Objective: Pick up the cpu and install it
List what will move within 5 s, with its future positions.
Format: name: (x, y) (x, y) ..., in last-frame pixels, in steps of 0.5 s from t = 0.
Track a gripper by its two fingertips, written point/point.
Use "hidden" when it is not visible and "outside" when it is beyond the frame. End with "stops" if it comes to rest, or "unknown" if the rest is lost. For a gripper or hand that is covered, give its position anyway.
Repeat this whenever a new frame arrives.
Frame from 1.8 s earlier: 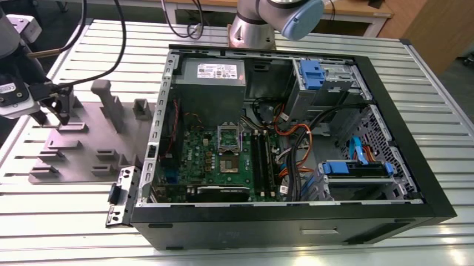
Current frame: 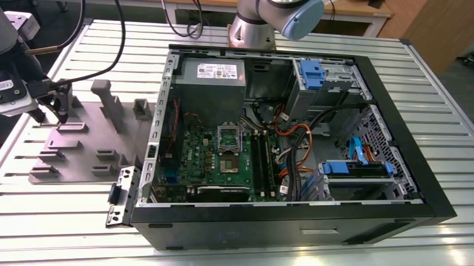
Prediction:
small square CPU chip: (50, 124) (50, 123) (49, 122) (48, 122) (48, 121) (47, 121) (46, 120) (45, 119) stops
gripper: (68, 125)/(48, 124) (68, 124)/(48, 124) (67, 123)/(47, 123) (67, 123)/(46, 122) (66, 122)/(46, 122) (65, 121)/(45, 121) (65, 120)/(44, 120) (64, 120)/(43, 119) stops

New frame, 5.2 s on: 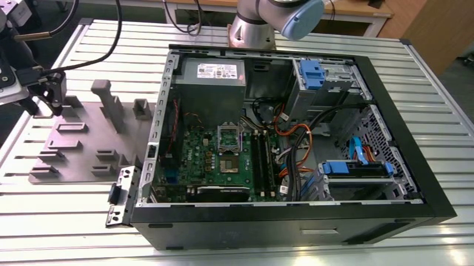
small square CPU chip: (43, 117) (43, 116) (42, 116) (41, 115) (40, 114) (39, 113) (38, 112) (37, 111) stops
gripper: (62, 117)/(41, 117) (62, 117)/(41, 117) (62, 117)/(41, 116) (61, 116)/(40, 115) (60, 115)/(39, 114) (59, 114)/(38, 113) (58, 113)/(37, 112) (57, 112)/(36, 111) (57, 111)/(35, 110) stops

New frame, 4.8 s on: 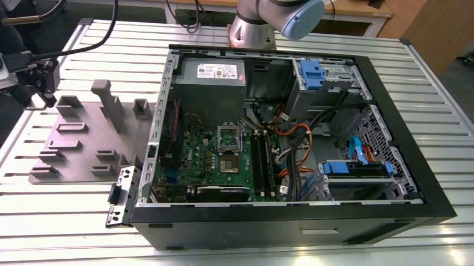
small square CPU chip: (35, 109) (34, 108) (34, 107) (33, 106) (33, 106) (31, 105) (30, 103) (28, 102) stops
gripper: (55, 109)/(34, 109) (55, 108)/(33, 108) (55, 108)/(33, 108) (54, 108)/(32, 107) (54, 107)/(31, 106) (52, 106)/(30, 105) (51, 104)/(29, 103) (50, 102)/(27, 102) stops

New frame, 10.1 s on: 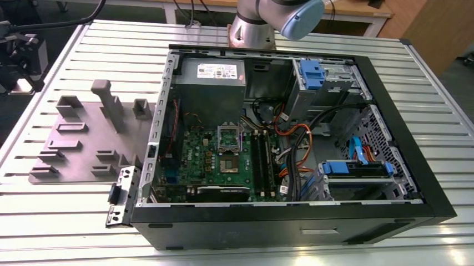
small square CPU chip: (21, 92) (20, 92) (19, 91) (17, 89) (15, 86) (13, 82) (9, 78) (7, 74) (5, 70) (2, 66) (1, 64)
gripper: (43, 94)/(19, 93) (42, 93)/(18, 92) (42, 93)/(18, 92) (41, 91)/(17, 90) (38, 88)/(13, 87) (35, 84)/(10, 83) (32, 80)/(6, 79) (29, 76)/(3, 75) (25, 72)/outside (22, 69)/outside (20, 66)/outside

